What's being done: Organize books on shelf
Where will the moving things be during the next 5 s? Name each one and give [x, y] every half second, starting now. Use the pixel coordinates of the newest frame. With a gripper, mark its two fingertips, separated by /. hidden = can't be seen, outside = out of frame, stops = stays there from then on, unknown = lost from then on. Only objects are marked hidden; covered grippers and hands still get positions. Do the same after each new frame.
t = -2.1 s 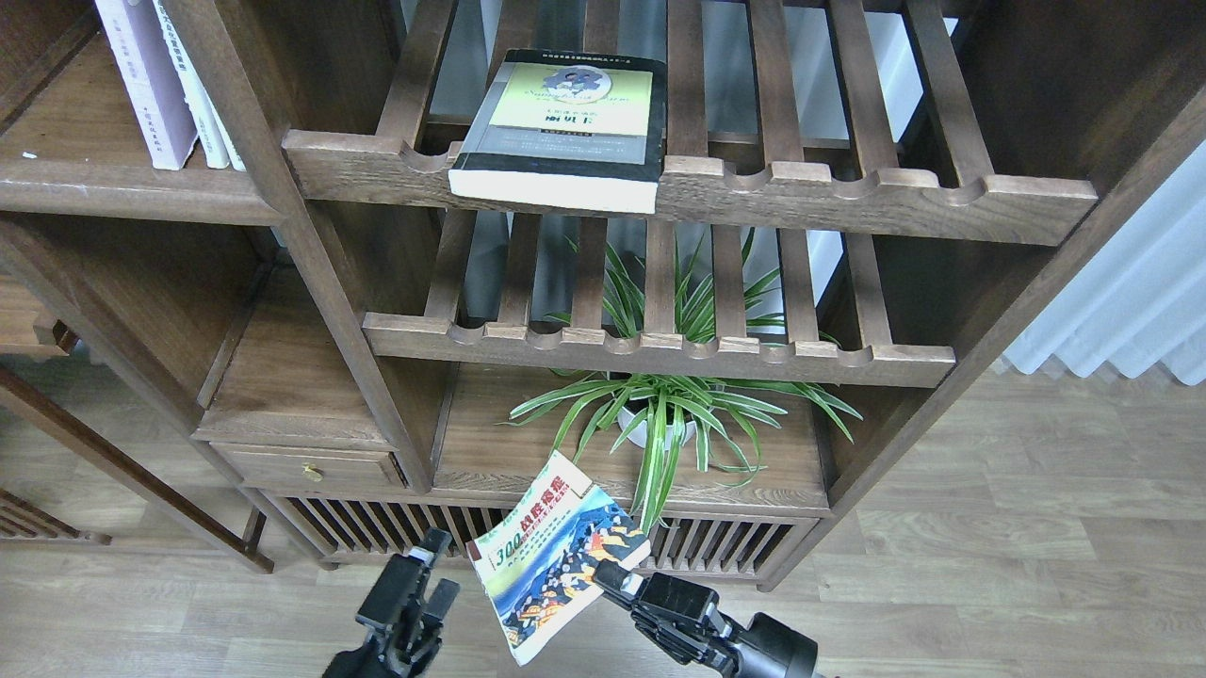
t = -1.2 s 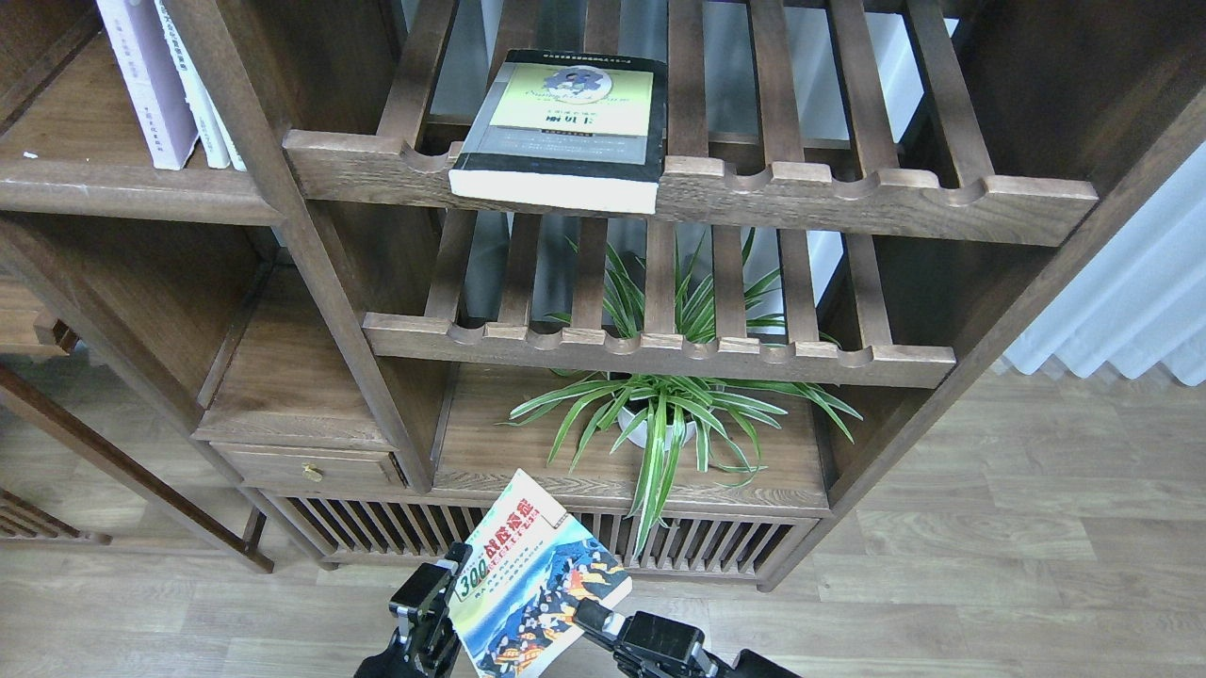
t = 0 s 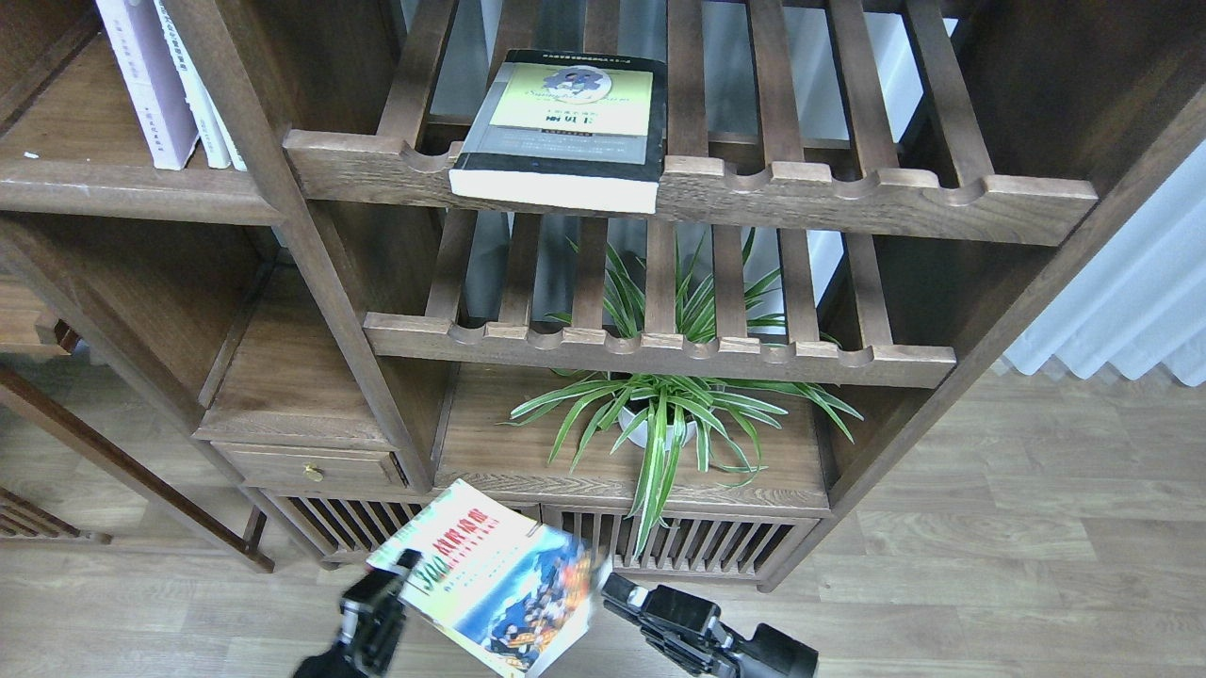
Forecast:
colorful thin paperback: [490, 578] [284, 508] [30, 444] [10, 245] [25, 64] [55, 52] [82, 44] [107, 36] [99, 46] [119, 73] [123, 77]
robot's left gripper: [427, 544]/[428, 544] [234, 467]/[235, 467] outside outside outside outside outside outside outside outside outside
robot's right gripper: [642, 555]/[595, 638] [669, 562]/[626, 641] [647, 561]/[603, 641] [649, 564]/[604, 644] [651, 567]/[607, 646] [652, 567]/[607, 646] [651, 567]/[606, 646] [655, 559]/[609, 636] [656, 559]/[610, 636] [657, 549]/[611, 625] [688, 504]/[634, 569]

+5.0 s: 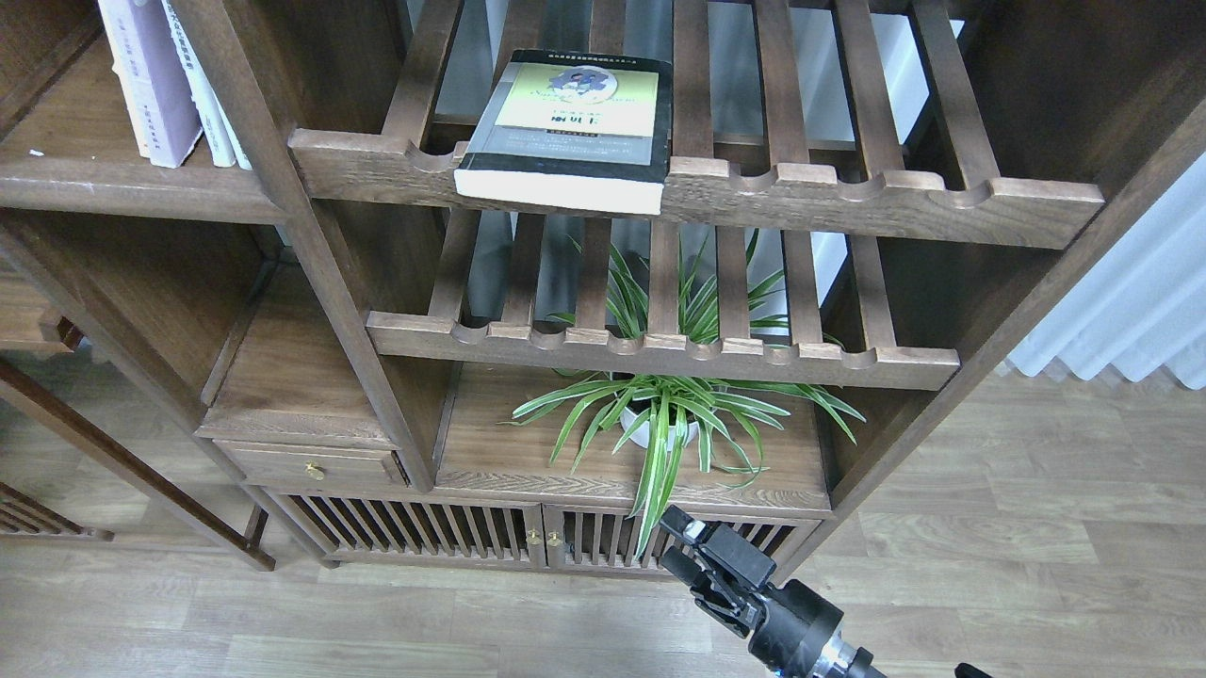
thick black and green book: [565, 130] [565, 130] [565, 130] [565, 130] [565, 130] [565, 130] [565, 130] [547, 111] [585, 169] [651, 311] [660, 502]
robot's left gripper: outside outside/[72, 233] outside/[89, 371] outside/[81, 379] outside/[69, 390] outside/[56, 385] outside/[55, 385] outside/[43, 390] outside/[108, 424] [177, 435]/[267, 481] [293, 490]/[374, 529]
robot's right gripper: [688, 504]/[634, 569] [664, 487]/[606, 550] [616, 360]/[550, 432] [581, 262]/[506, 348] [574, 153]/[492, 238] [587, 141]/[508, 221] [604, 127]/[550, 176] [574, 148]/[570, 151] [642, 258]/[636, 263] [710, 432]/[705, 436] [686, 543]/[681, 549]

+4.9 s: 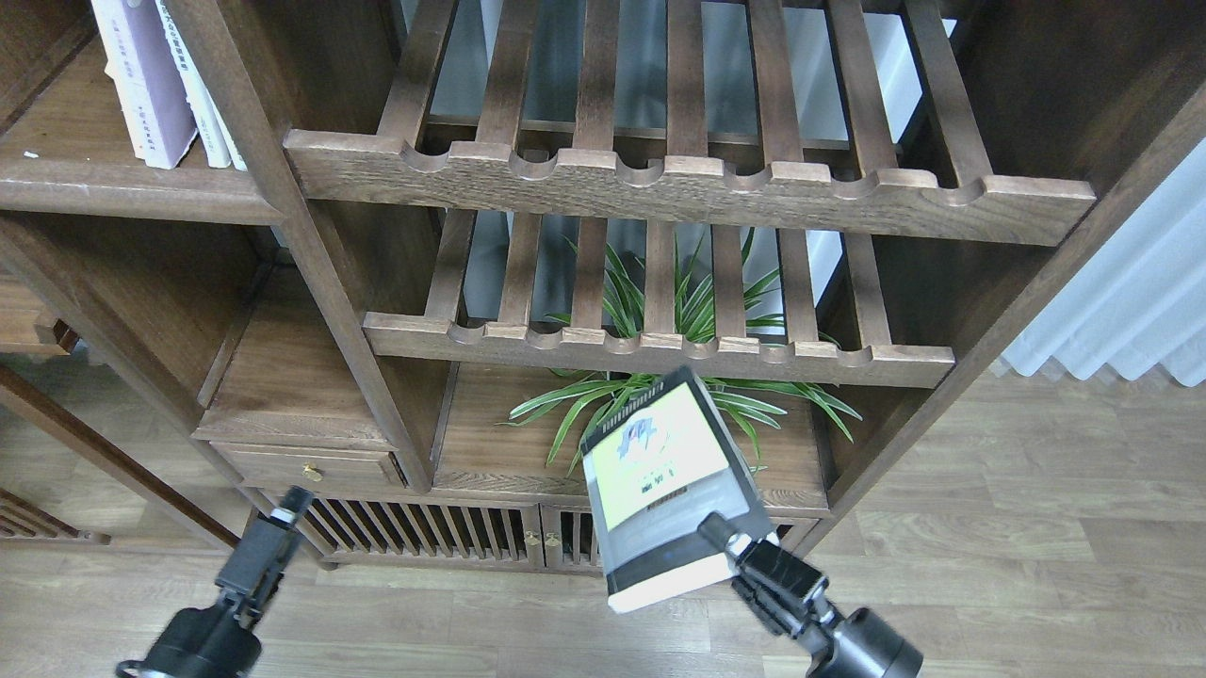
thick black and green book: [673, 490] [604, 550] [526, 586] [530, 586] [522, 593] [390, 563] [144, 451] [50, 370] [15, 269] [5, 177] [12, 74]
robot's left gripper: [280, 482]/[361, 525] [386, 524]/[460, 563] [482, 535]/[529, 559] [497, 551]/[502, 553] [477, 571]/[482, 573] [366, 528]/[370, 530] [81, 414]/[84, 415] outside outside outside outside
robot's right gripper: [701, 523]/[695, 529] [620, 589]/[617, 594] [537, 641]/[533, 647] [560, 625]/[556, 632] [592, 569]/[559, 619] [644, 563]/[596, 646] [645, 560]/[598, 642] [637, 564]/[590, 647] [636, 571]/[589, 653] stops

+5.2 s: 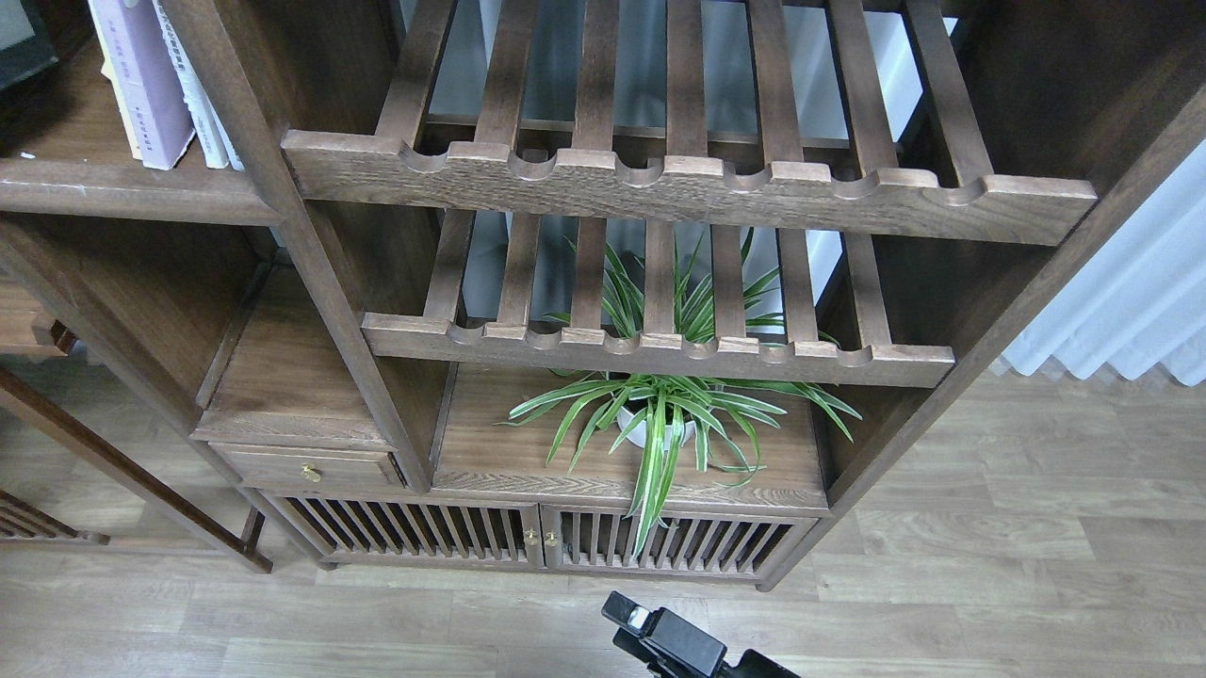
thick black and green book: [17, 34] [32, 15] [35, 6] [53, 4] [64, 19] [78, 43] [83, 61] [89, 63] [105, 64] [107, 64] [96, 73]
robot's right gripper: [635, 577]/[586, 658] [624, 565]/[573, 645] [625, 560]/[573, 638] [628, 556]/[576, 633] [628, 549]/[575, 624] [628, 547]/[574, 622] [627, 548]/[573, 622] [629, 545]/[573, 618] stops

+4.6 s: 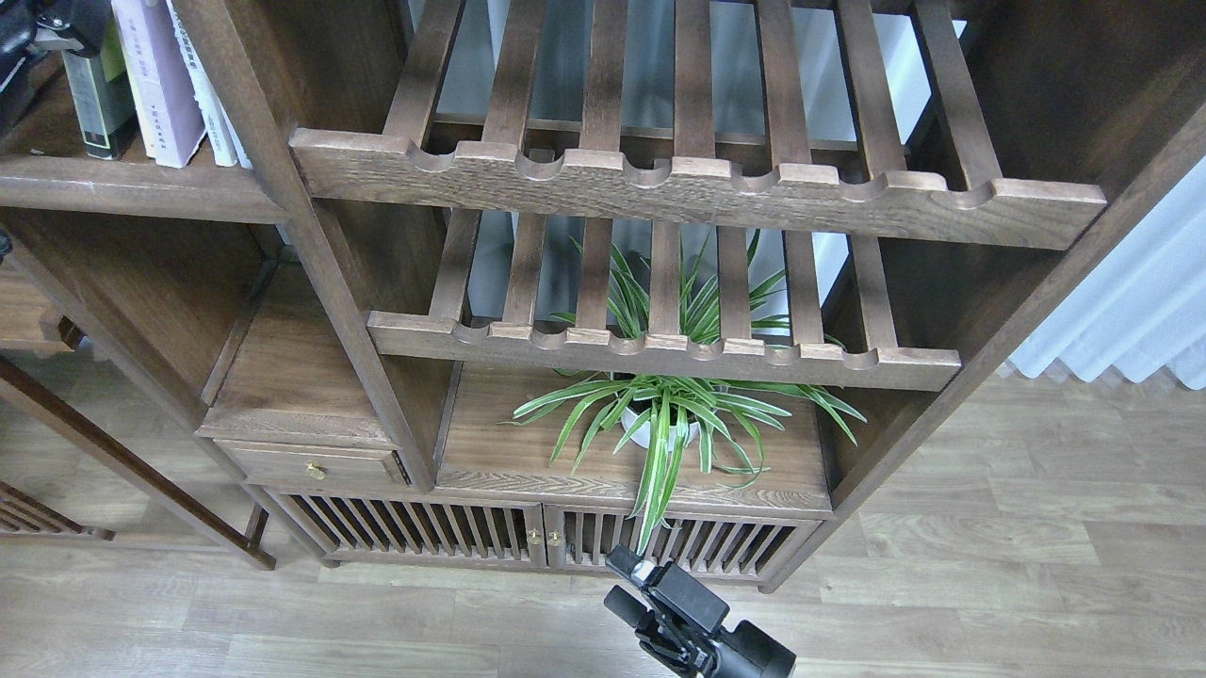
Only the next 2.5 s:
robot's left gripper: outside outside outside outside outside/[4, 181] unknown
robot's right gripper: [634, 540]/[578, 611] [633, 541]/[577, 611] [639, 537]/[582, 607] [633, 509]/[577, 579] [629, 471]/[571, 540] unknown

